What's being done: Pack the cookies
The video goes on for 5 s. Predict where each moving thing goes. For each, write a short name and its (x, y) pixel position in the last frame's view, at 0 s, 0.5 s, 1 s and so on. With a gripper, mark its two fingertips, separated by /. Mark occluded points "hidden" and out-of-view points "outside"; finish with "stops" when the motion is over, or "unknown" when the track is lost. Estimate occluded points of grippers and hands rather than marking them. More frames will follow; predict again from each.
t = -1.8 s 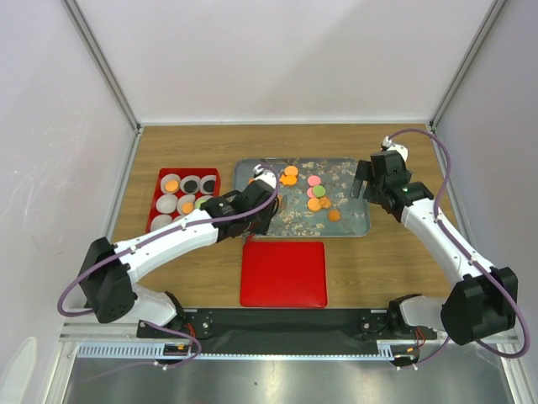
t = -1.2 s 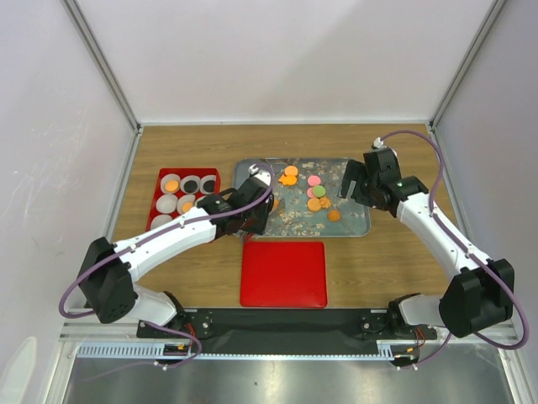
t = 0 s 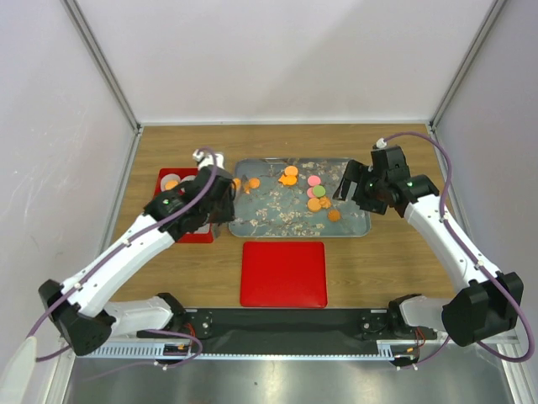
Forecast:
metal tongs: (225, 210) (181, 205) (173, 206) (171, 208) (169, 210) (228, 199) (281, 211) (297, 219) (298, 221) (299, 223) (290, 215)
orange fish-shaped cookie: (235, 183) (182, 181) hidden hidden hidden (166, 203) stops
robot's left gripper: (221, 210)/(232, 209) (172, 208)/(183, 203) (160, 212)/(170, 206) (162, 215)/(173, 208) (162, 215)/(176, 207) (215, 196)/(231, 192) (284, 220)/(300, 223) (293, 217)/(308, 222) (293, 221)/(305, 226) (293, 222)/(304, 227) (290, 217)/(300, 220)
robot's right gripper: (335, 197)/(360, 206) (333, 199)/(358, 208) (330, 199)/(355, 208) (330, 200)/(355, 209) (329, 201)/(354, 209) (334, 197)/(360, 206) (342, 196)/(368, 206) (347, 196)/(373, 207) stops

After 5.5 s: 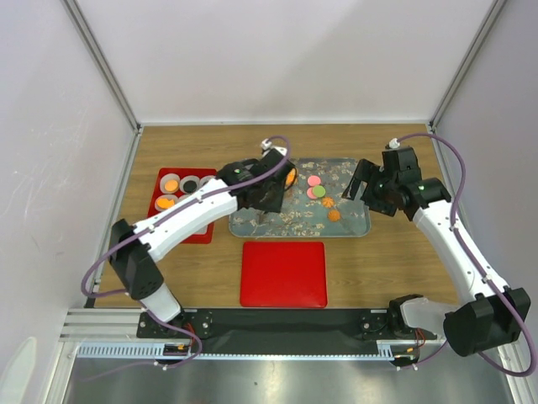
metal tongs: (274, 199) (228, 209) (181, 220) (165, 224) (164, 223) (183, 211) (228, 186) (247, 185) (251, 191) (251, 195) (253, 187)
round orange cookie: (289, 178) hidden hidden hidden hidden (161, 226) hidden hidden hidden (159, 226) hidden
robot's left gripper: (266, 204)/(277, 206) (202, 205)/(213, 203) (164, 223)/(174, 218) (155, 232)/(165, 226) (154, 233)/(167, 225) (163, 212)/(177, 205) (223, 192)/(238, 190) (240, 190)/(255, 190) (246, 195)/(260, 196) (246, 198)/(257, 198) (249, 191)/(258, 192)
robot's right gripper: (344, 195)/(370, 206) (328, 200)/(354, 208) (316, 204)/(341, 211) (314, 204)/(340, 210) (314, 205)/(339, 211) (313, 197)/(339, 203) (323, 196)/(349, 203) (332, 194)/(359, 202) (337, 192)/(364, 201) (339, 191)/(366, 200) (342, 190)/(368, 199)

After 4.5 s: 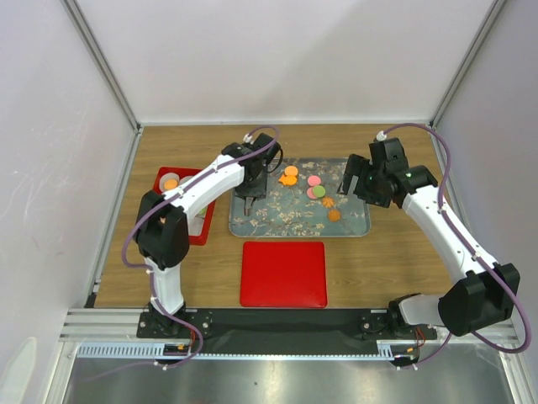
metal tongs: (251, 195) (253, 187) (242, 183) (219, 195) (183, 230) (176, 238) (175, 235) (174, 230) (183, 202) (274, 186) (307, 190)
robot's left gripper: (246, 198)/(257, 198) (249, 191)/(258, 192) (245, 188)/(254, 188) (216, 200)/(227, 199) (176, 235)/(187, 231) (169, 240)/(179, 236) (170, 239)/(181, 235) (169, 238)/(181, 233) (180, 206)/(193, 202) (268, 194)/(281, 195) (305, 197)/(318, 200)
robot's right gripper: (339, 191)/(366, 200) (342, 190)/(368, 199) (343, 189)/(370, 198) (341, 189)/(368, 198) (335, 195)/(360, 203) (329, 196)/(355, 203) (329, 196)/(355, 203) (329, 196)/(355, 203) (330, 195)/(356, 203) (347, 186)/(374, 196) (353, 189)/(381, 200)

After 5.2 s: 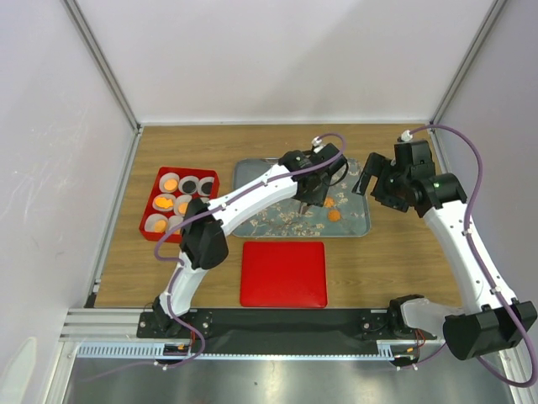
metal tongs: (312, 194) (313, 197) (314, 200) (314, 201) (306, 198) (298, 194) (274, 198) (211, 229) (190, 237) stops
robot's left gripper: (304, 200)/(316, 203) (304, 198)/(316, 202) (307, 202)/(318, 207) (306, 202)/(318, 207) (307, 200)/(317, 204) (303, 194)/(313, 198) (261, 200)/(273, 203) (199, 234)/(211, 232) (183, 238)/(195, 234) stops
robot's right gripper: (354, 190)/(382, 201) (356, 190)/(384, 201) (356, 191)/(384, 202) (356, 192)/(384, 203) (356, 192)/(384, 203) (356, 192)/(384, 203) (351, 191)/(378, 201) (332, 194)/(359, 201) (324, 198)/(351, 204) stops

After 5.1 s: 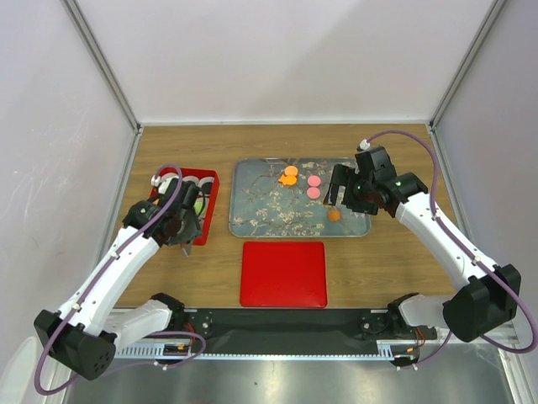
metal tongs: (190, 235) (187, 226) (255, 228) (335, 235) (386, 245) (385, 254) stops
robot's left gripper: (182, 237)/(195, 233) (181, 226)/(194, 222) (222, 200)/(236, 199) (336, 223)/(349, 228) (379, 243)/(391, 251) (376, 247)/(392, 258) (377, 243)/(397, 258) (382, 224)/(404, 238) (317, 195)/(342, 202) (234, 226)/(258, 221) (225, 257)/(246, 250)
robot's right gripper: (325, 202)/(352, 208) (325, 202)/(353, 208) (336, 181)/(364, 190) (400, 158)/(427, 175) (409, 175)/(434, 194) (413, 189)/(437, 208) (414, 192)/(439, 211) (413, 187)/(439, 206) (390, 184)/(416, 200) (340, 228)/(367, 235) (326, 259)/(344, 261)

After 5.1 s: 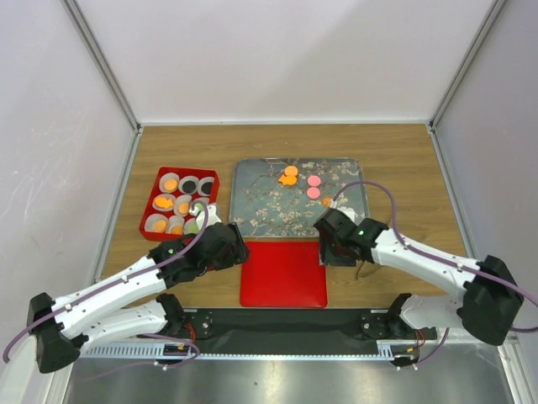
flat red lid: (283, 274) (283, 274) (283, 274) (285, 274) (281, 266) (279, 258) (274, 247) (267, 243) (261, 238) stops
robot's left gripper: (227, 257)/(248, 251) (231, 262)/(252, 256) (232, 266)/(254, 260) (231, 270)/(253, 264) (231, 269)/(254, 262) (239, 256)/(254, 250) (253, 231)/(257, 230) (249, 232)/(251, 231) (241, 226)/(244, 224) (237, 228)/(238, 225) (239, 223)/(240, 220)
robot's right gripper: (322, 262)/(337, 262) (324, 271)/(332, 271) (324, 273)/(327, 274) (328, 273)/(328, 273) (326, 266)/(326, 266) (324, 260)/(324, 260) (322, 248)/(322, 248) (308, 229)/(330, 228) (274, 261)/(297, 239) (255, 269)/(273, 244) (258, 250)/(266, 238)

